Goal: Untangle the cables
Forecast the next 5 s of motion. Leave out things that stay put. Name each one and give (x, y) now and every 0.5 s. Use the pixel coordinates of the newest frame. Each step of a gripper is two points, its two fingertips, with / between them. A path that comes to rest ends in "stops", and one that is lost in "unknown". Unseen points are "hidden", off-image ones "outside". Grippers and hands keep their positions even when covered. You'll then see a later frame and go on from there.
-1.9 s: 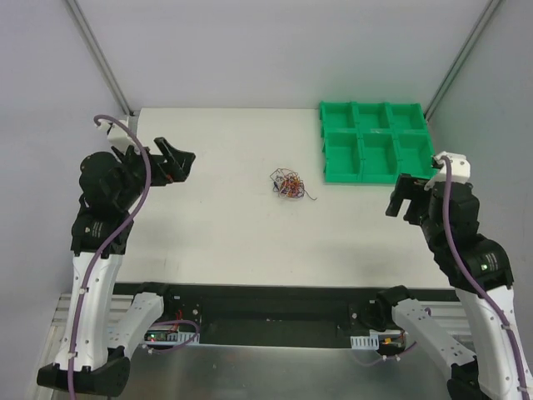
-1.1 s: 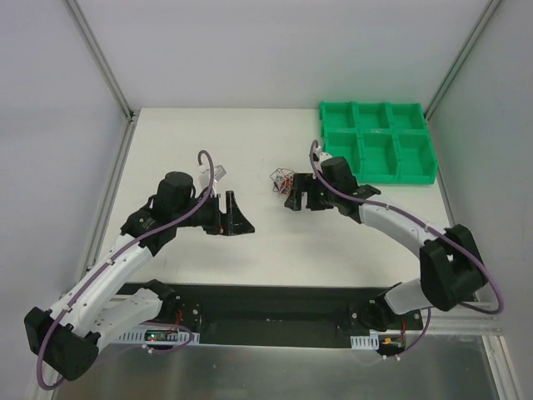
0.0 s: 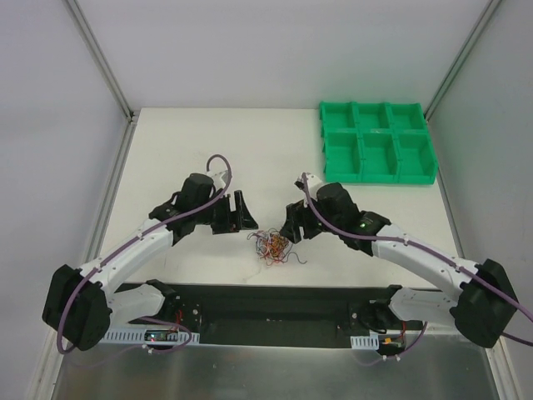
tangled bundle of coloured cables: (272, 247) (272, 247) (272, 247) (273, 247) (274, 247) (281, 224) (287, 223) (292, 237) (292, 239) (294, 237) (282, 205)
black cable: (277, 248) (277, 248) (277, 248) (277, 248) (278, 247) (288, 211) (290, 189) (288, 203) (290, 201) (293, 176) (283, 156)
white cable: (266, 250) (265, 252) (265, 252) (265, 252) (265, 252) (276, 228) (283, 225) (289, 239) (291, 241) (296, 239) (288, 208)
robot's left gripper: (239, 229)/(257, 225) (245, 243)/(257, 241) (250, 248)/(266, 245) (249, 246)/(265, 244) (250, 240)/(270, 237) (253, 236)/(272, 233) (231, 223)/(251, 219) (250, 209)/(270, 211) (278, 223)/(296, 223) (247, 223)/(267, 222) (259, 200)/(275, 214)
robot's right gripper: (280, 233)/(296, 224) (279, 239)/(288, 236) (277, 238)/(282, 236) (274, 234)/(280, 232) (274, 237)/(274, 237) (283, 198)/(283, 198) (308, 141)/(308, 141) (276, 170)/(276, 170) (280, 161)/(280, 161) (334, 94)/(334, 94) (283, 114)/(283, 114)

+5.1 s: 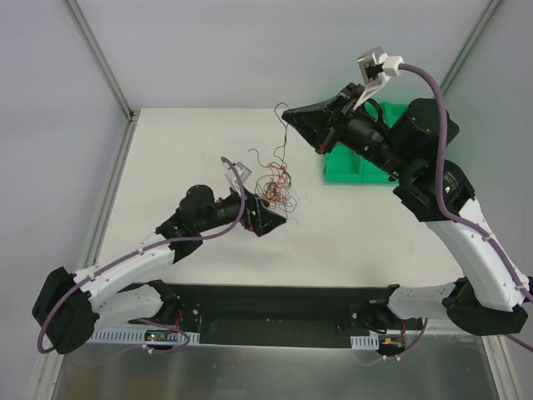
tangled bundle of coloured cables: (276, 189) (277, 179) (298, 201) (295, 215) (260, 213) (235, 221) stops
black cable: (277, 151) (278, 146) (288, 157) (291, 153) (290, 137) (307, 159) (316, 234) (315, 258) (317, 253) (344, 242) (379, 229)
white cable: (282, 193) (280, 183) (295, 203) (291, 217) (258, 216) (235, 225) (234, 226) (234, 226) (232, 225) stops
robot's left gripper: (268, 201)/(285, 216) (262, 185)/(281, 188) (276, 184)/(293, 193) (300, 203)/(301, 204) (239, 206)/(240, 206) (208, 214)/(218, 212) (210, 198)/(232, 200) (217, 213)/(238, 216) (212, 219)/(234, 219) (211, 222)/(235, 220) (202, 224)/(226, 222)
robot's right gripper: (283, 112)/(283, 112) (281, 109)/(281, 109) (280, 107)/(280, 107) (280, 107)/(280, 107) (321, 82)/(321, 82) (375, 99)/(375, 99) (354, 193)/(354, 193) (317, 237)/(340, 229) (264, 257)/(276, 246) (270, 248)/(270, 248) (367, 201)/(367, 201)

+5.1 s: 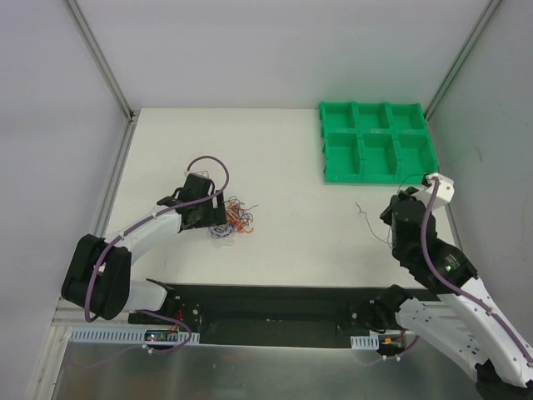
black cable: (389, 225) (384, 234) (381, 241) (384, 239) (377, 239) (365, 241) (364, 242) (359, 193) (348, 157) (340, 161) (344, 164)
robot's left gripper: (199, 223)/(223, 221) (209, 211)/(233, 211) (225, 214)/(245, 218) (231, 219)/(249, 223) (233, 220)/(251, 226) stops
robot's right gripper: (393, 196)/(393, 196) (344, 201)/(344, 201) (351, 226)/(351, 226) (355, 216)/(381, 223) (340, 218)/(362, 224) (330, 228)/(353, 229) (337, 231)/(337, 231) (341, 177)/(341, 177) (334, 120)/(334, 120) (330, 155)/(330, 155) (339, 147)/(339, 147)

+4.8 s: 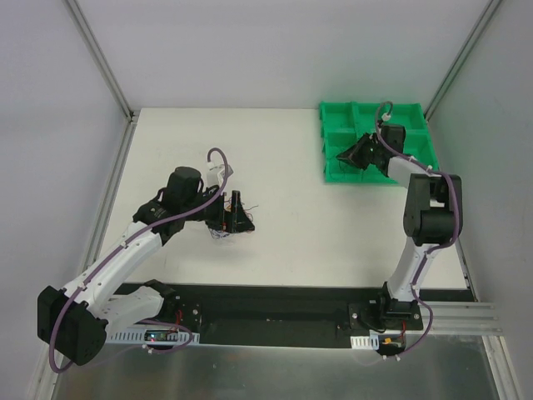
black cable: (347, 165) (337, 162) (336, 158) (338, 153) (337, 157) stops
robot's left gripper: (237, 222)/(254, 226) (237, 223)/(255, 227) (237, 224)/(255, 228) (239, 226)/(257, 229) (240, 226)/(258, 229) (239, 225)/(257, 229) (240, 225)/(257, 229) (236, 224)/(255, 227) (198, 224)/(223, 215) (192, 223)/(208, 203) (202, 210)/(205, 200)
robot's right gripper: (338, 157)/(338, 157) (330, 154)/(330, 154) (334, 141)/(353, 145) (348, 124)/(363, 127) (349, 133)/(349, 133) (340, 159)/(341, 159) (344, 134)/(358, 136) (335, 166)/(346, 167) (285, 183)/(299, 180) (240, 222)/(251, 217) (238, 220)/(249, 214)

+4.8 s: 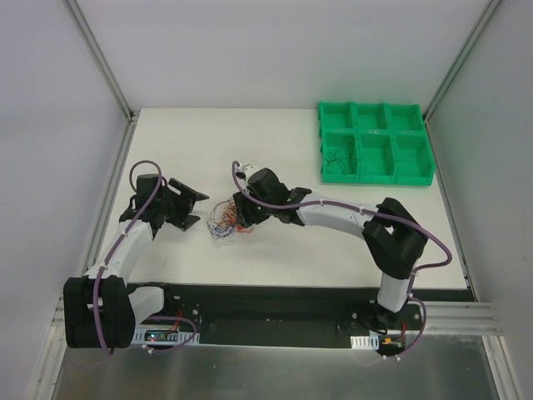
tangled bundle of coloured cables: (230, 219) (232, 218) (233, 218) (234, 220) (234, 222) (234, 222) (204, 186) (228, 218) (230, 207) (249, 203) (233, 205)
white cable: (226, 224) (219, 209) (210, 190) (196, 163) (186, 142) (187, 142) (182, 84) (191, 131) (230, 155) (234, 161) (227, 154)
robot's left gripper: (198, 216)/(206, 197) (199, 194)/(200, 194) (167, 108)/(168, 108) (128, 27)/(129, 28) (129, 14)/(130, 14) (134, 17)/(135, 17) (131, 48)/(131, 48) (153, 82)/(155, 82) (176, 152)/(198, 141) (214, 196)/(231, 197) (224, 187)/(240, 186)
robot's right gripper: (238, 221)/(249, 215) (243, 219)/(251, 215) (252, 217)/(258, 215) (253, 216)/(260, 214) (253, 206)/(272, 196) (205, 212)/(219, 193) (198, 116)/(198, 116) (210, 162)/(210, 162) (225, 143)/(225, 143) (227, 147)/(227, 147) (216, 152)/(216, 152)

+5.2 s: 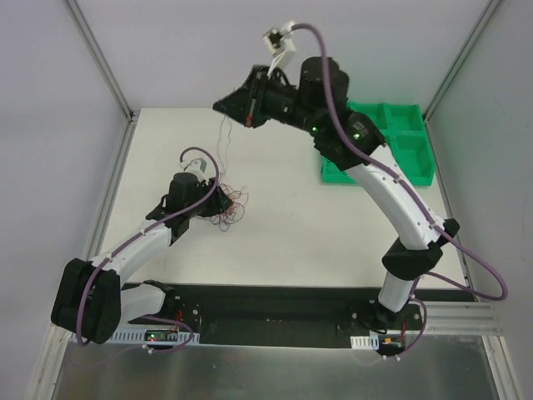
tangled bundle of coloured cables: (225, 206) (223, 209) (222, 212) stops
white cable: (224, 150) (256, 167) (289, 185) (321, 202) (345, 171) (370, 139) (391, 139) (381, 144) (373, 154) stops
robot's left gripper: (219, 202)/(230, 200) (204, 211)/(218, 206) (220, 202)/(236, 200) (227, 206)/(242, 206) (229, 207)/(244, 207) (232, 204)/(246, 203) (233, 201)/(247, 200) (233, 201)/(248, 201) (233, 202)/(247, 201) (227, 207)/(243, 205) (205, 211)/(227, 204)
robot's right gripper: (214, 106)/(214, 106) (265, 85)/(265, 85) (310, 162)/(310, 162) (329, 168)/(329, 168) (383, 89)/(383, 89) (403, 72)/(403, 72) (413, 74)/(413, 74) (398, 92)/(398, 92) (376, 140)/(376, 140) (374, 150)/(374, 150) (373, 157)/(379, 158)

